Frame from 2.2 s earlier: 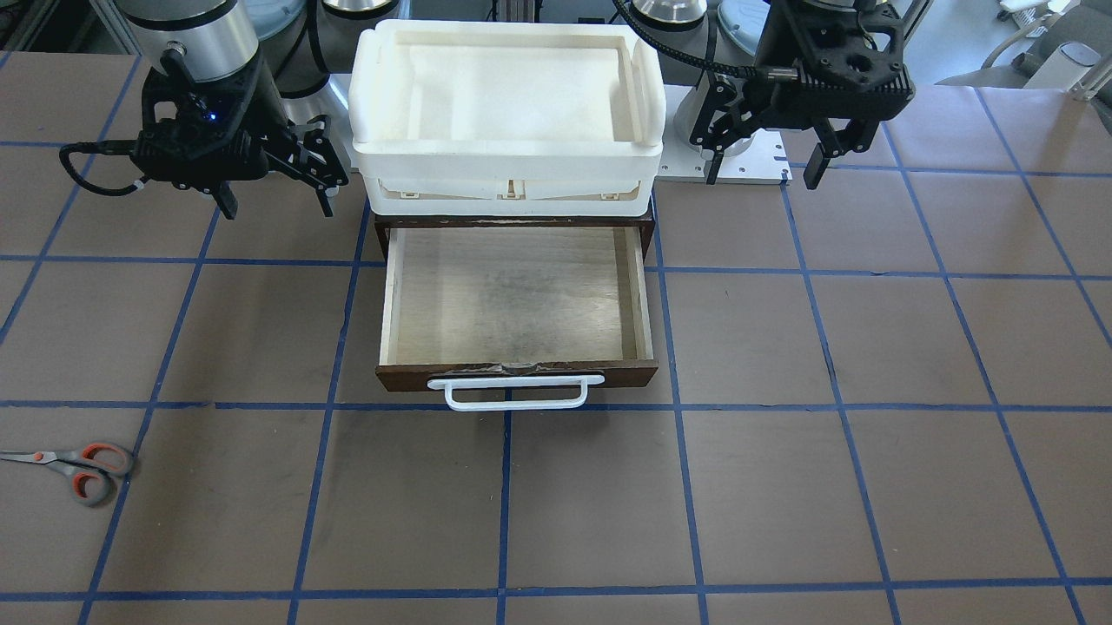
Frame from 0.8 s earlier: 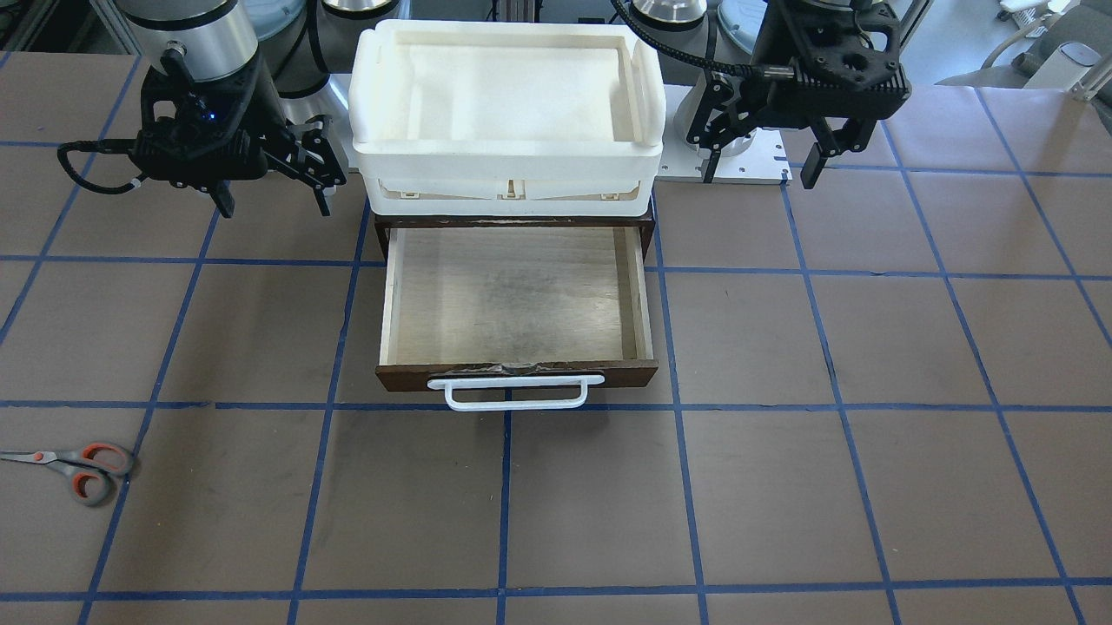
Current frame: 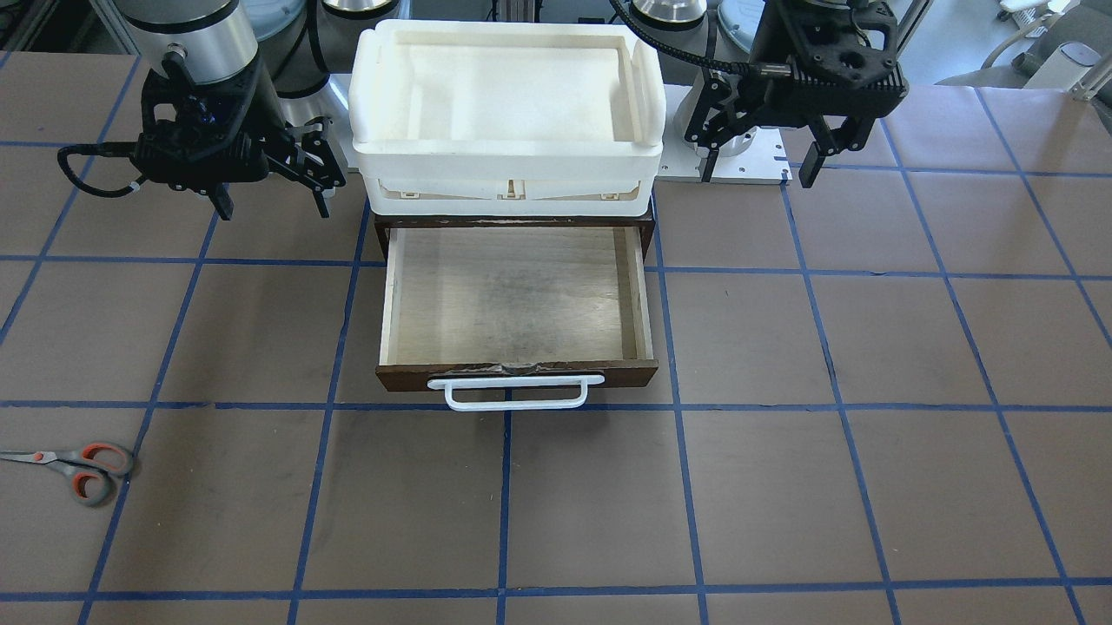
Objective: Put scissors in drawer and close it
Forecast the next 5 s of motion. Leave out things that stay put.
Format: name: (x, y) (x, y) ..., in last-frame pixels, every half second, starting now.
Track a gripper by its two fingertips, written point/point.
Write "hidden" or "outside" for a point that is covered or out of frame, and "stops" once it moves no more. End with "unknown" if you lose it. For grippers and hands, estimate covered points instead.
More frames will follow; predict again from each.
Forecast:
robot's right gripper: (308, 210)/(214, 214) (282, 215)/(186, 231) (148, 230)/(61, 280) (63, 291)/(0, 361) (62, 370)/(15, 440) (55, 392)/(21, 463) (37, 407)/(12, 476) (43, 418)/(21, 486) (55, 425)/(34, 490) (50, 434)/(31, 494) (58, 432)/(42, 484)

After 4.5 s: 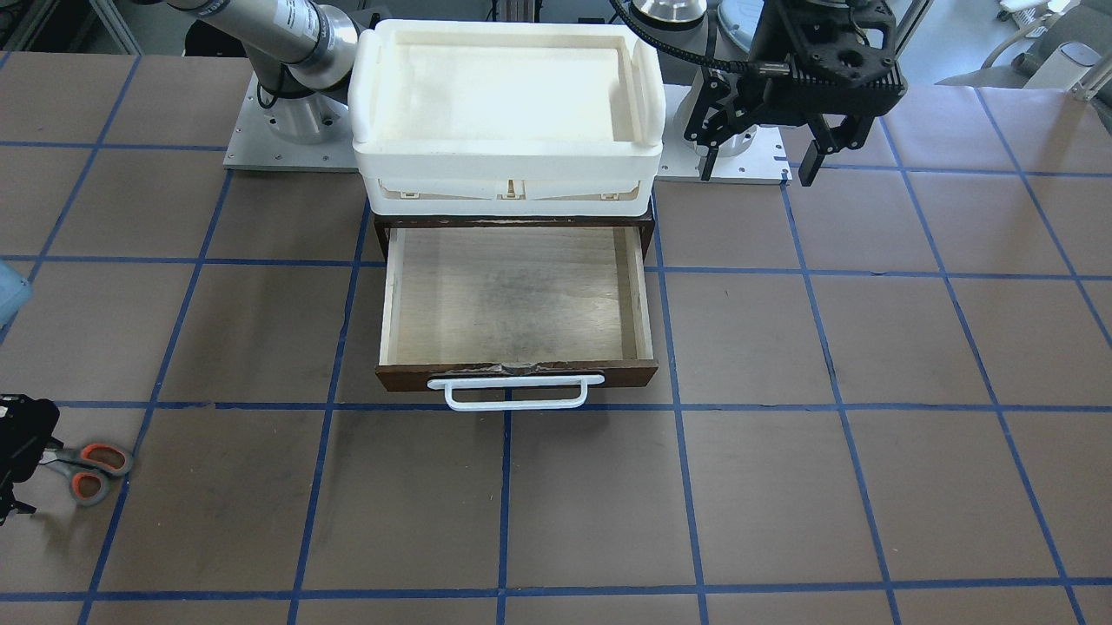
scissors with orange and grey handles: (68, 467) (66, 471) (79, 463) (98, 449) (131, 427) (227, 374) (356, 347) (468, 324) (508, 319) (537, 318) (537, 324)
robot's right gripper: (50, 434)/(31, 494) (58, 432)/(42, 484) (47, 449)/(41, 471) (47, 448)/(41, 470) (114, 413)/(111, 436) (245, 343)/(242, 367) (349, 312)/(346, 335) (448, 292)/(443, 313) (494, 278)/(490, 298) (521, 282)/(518, 302) (520, 278)/(515, 307)

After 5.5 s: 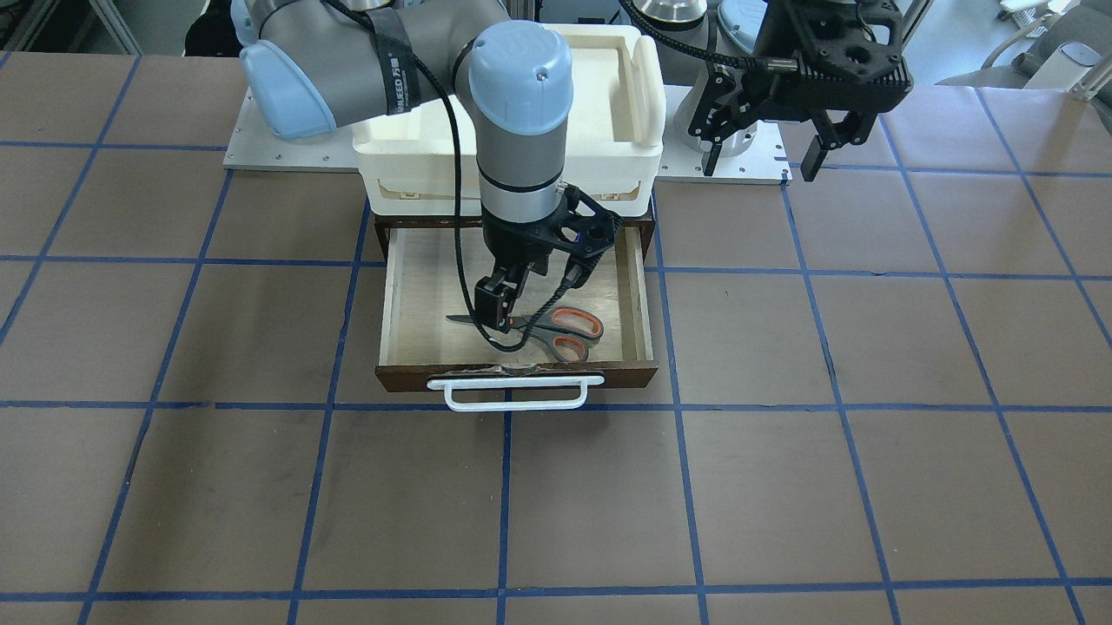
scissors with orange and grey handles: (537, 330) (537, 330) (537, 330) (537, 330) (537, 330) (537, 330) (537, 330) (537, 327) (537, 322) (537, 318) (537, 293)
wooden drawer with white handle: (516, 311) (516, 311) (516, 311) (516, 311) (516, 311) (516, 311) (516, 311) (517, 308) (517, 304) (518, 300) (518, 283)
robot's left gripper: (800, 171)/(708, 168) (799, 190)/(707, 188) (751, 280)/(664, 276) (629, 359)/(547, 362) (560, 414)/(480, 423) (543, 437)/(467, 446) (545, 438)/(474, 446) (552, 425)/(485, 433) (553, 408)/(487, 415) (550, 388)/(482, 395) (553, 348)/(484, 354)
robot's right gripper: (527, 258)/(494, 313) (478, 254)/(402, 287) (322, 256)/(228, 263) (277, 257)/(182, 258) (275, 234)/(178, 235) (277, 219)/(180, 220) stops

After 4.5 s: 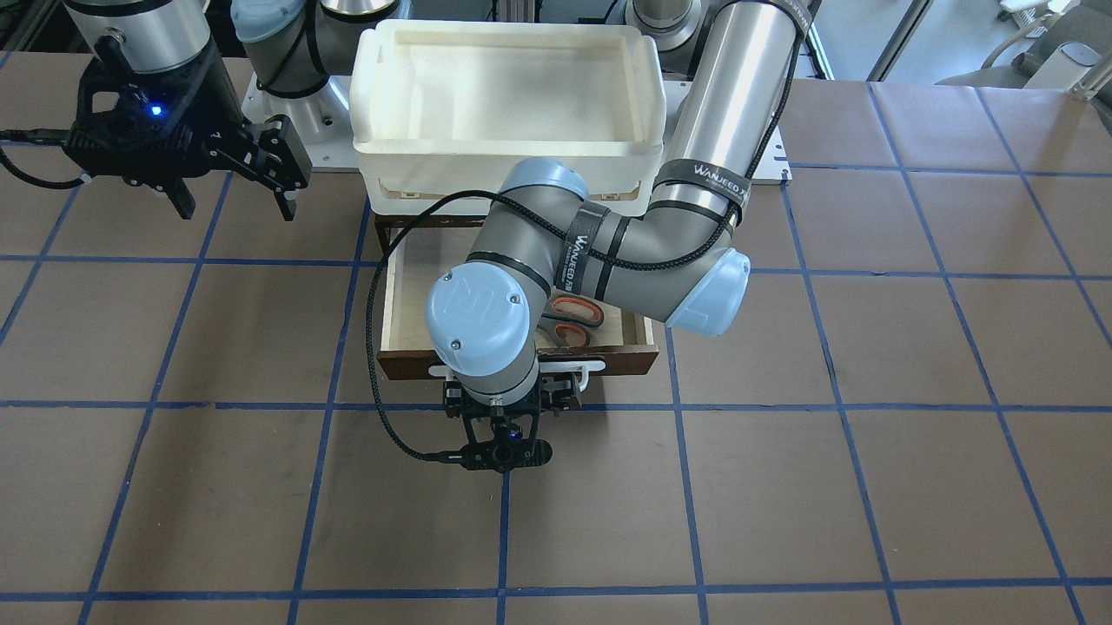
scissors with orange and grey handles: (537, 318) (537, 293) (537, 269) (537, 245) hidden hidden hidden hidden hidden hidden hidden
wooden drawer with white handle: (518, 300) (518, 283) (518, 266) (518, 248) (515, 237) stops
robot's left gripper: (550, 388)/(482, 395) (553, 348)/(484, 354) (564, 309)/(496, 316) (578, 268)/(511, 274) (577, 251)/(511, 255) (577, 280)/(507, 285) (623, 255)/(540, 261) (658, 185)/(567, 191) (737, 175)/(646, 182) (808, 168)/(718, 180) (804, 185)/(716, 196)

